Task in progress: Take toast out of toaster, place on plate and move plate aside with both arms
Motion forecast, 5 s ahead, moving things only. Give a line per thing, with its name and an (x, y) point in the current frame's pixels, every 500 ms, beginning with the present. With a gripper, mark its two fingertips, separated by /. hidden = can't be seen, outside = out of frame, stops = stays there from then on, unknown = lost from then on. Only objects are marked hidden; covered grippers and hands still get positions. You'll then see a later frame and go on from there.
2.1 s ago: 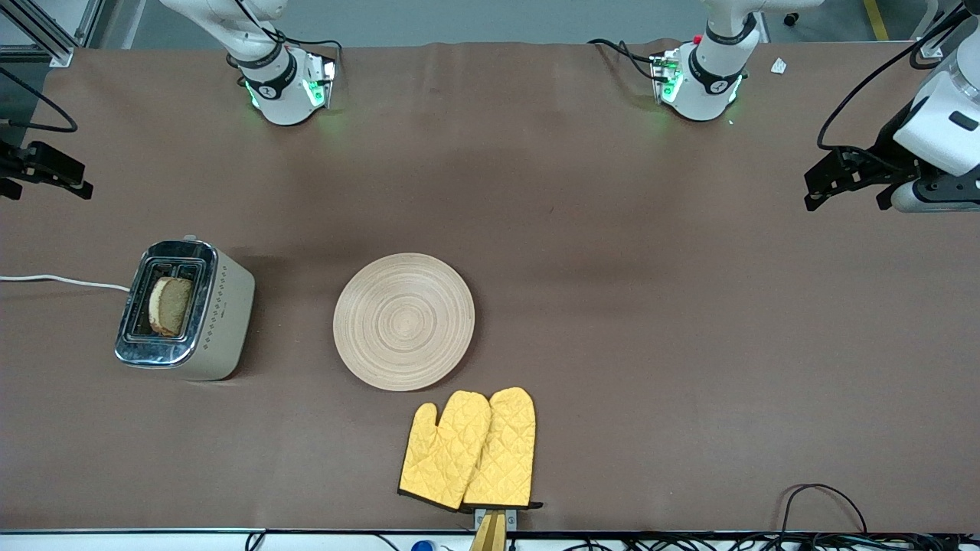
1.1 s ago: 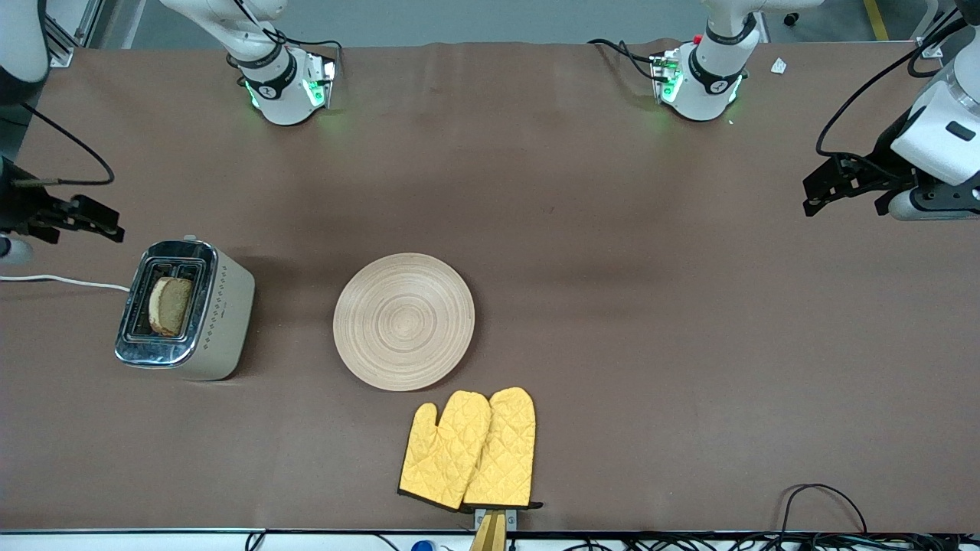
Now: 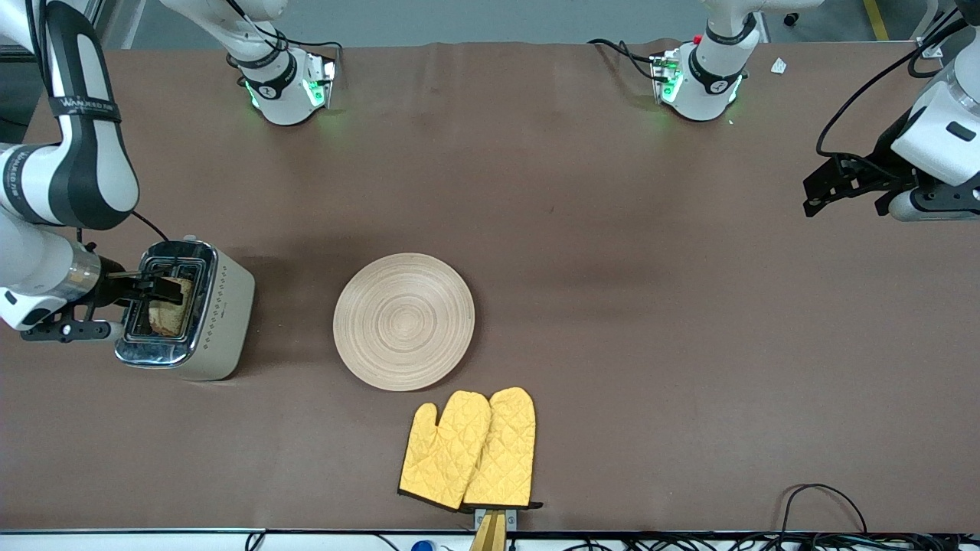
slice of toast: (170, 306) (162, 306) (153, 305) (143, 300) (171, 290) (303, 297) (404, 297) (416, 303) (402, 316) (381, 320) (378, 320)
robot's left gripper: (809, 211)/(875, 210) (809, 211)/(875, 210) (809, 211)/(875, 210) (809, 211)/(875, 210) (809, 211)/(875, 210) (809, 212)/(875, 210) (809, 212)/(875, 211) (808, 213)/(873, 212) (801, 219)/(865, 218) (797, 216)/(861, 215) (761, 216)/(819, 218)
robot's right gripper: (128, 301)/(177, 300) (156, 303)/(190, 302) (166, 305)/(171, 304) (106, 291)/(112, 291) (131, 267)/(138, 267) (280, 290)/(284, 289) (403, 289)/(407, 289) (398, 297)/(402, 297) (376, 315)/(380, 314) (348, 317)/(359, 316) (308, 323)/(343, 316)

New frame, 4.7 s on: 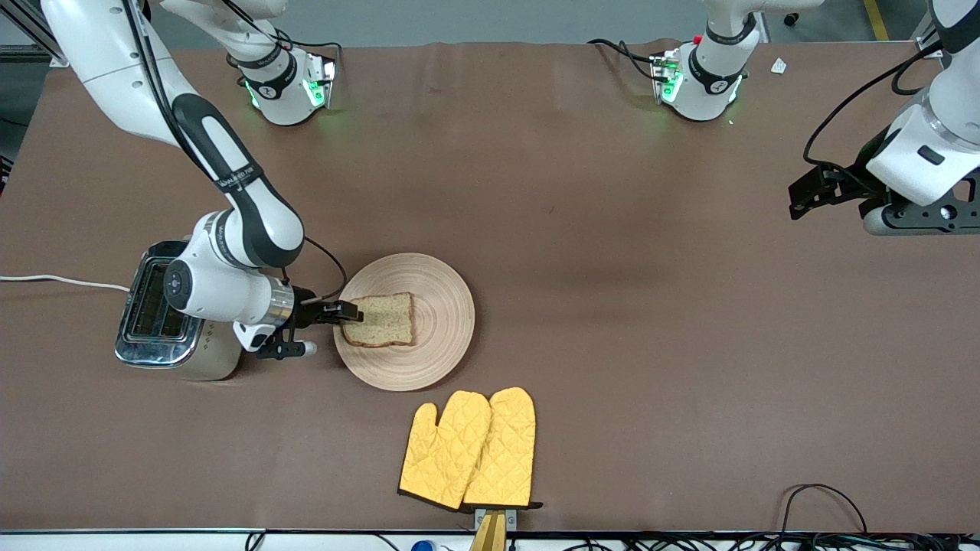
slice of toast: (378, 320) (378, 320) (378, 320) (378, 320) (378, 320) (378, 320) (380, 323) (418, 323) (513, 313) (600, 313) (642, 314)
round wooden plate: (404, 321) (404, 321) (404, 321) (404, 321) (404, 321) (404, 321) (406, 326) (443, 326) (541, 317) (629, 318) (671, 319)
robot's left gripper: (795, 214)/(858, 214) (730, 226)/(782, 230) (618, 279)/(652, 281) (507, 303)/(538, 303) (464, 306)/(495, 306) (451, 306)/(475, 307) (451, 310)/(456, 310) (496, 324)/(499, 324) (645, 321)/(647, 322) (724, 321)/(726, 322) (731, 320)/(733, 322)
robot's right gripper: (340, 319)/(360, 317) (284, 322)/(324, 315) (182, 295)/(232, 296) (59, 264)/(118, 268) (11, 238)/(75, 238) (27, 238)/(92, 236) (35, 237)/(99, 234) stops

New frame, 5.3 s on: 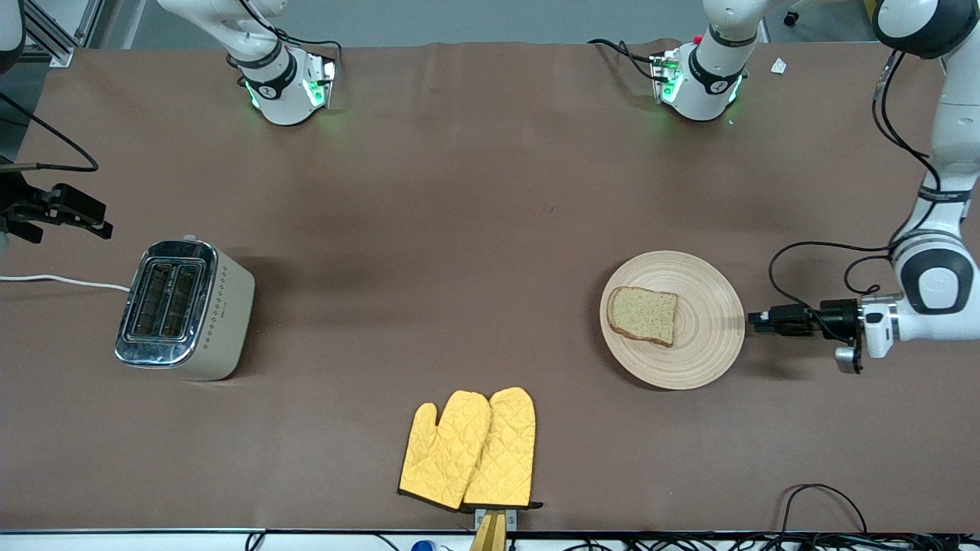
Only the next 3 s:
robot's left gripper: (748, 320)/(753, 327) (806, 316)/(835, 333) (797, 263)/(851, 281) (824, 224)/(895, 237) (825, 227)/(897, 239) (814, 214)/(888, 222) (819, 207)/(889, 212)

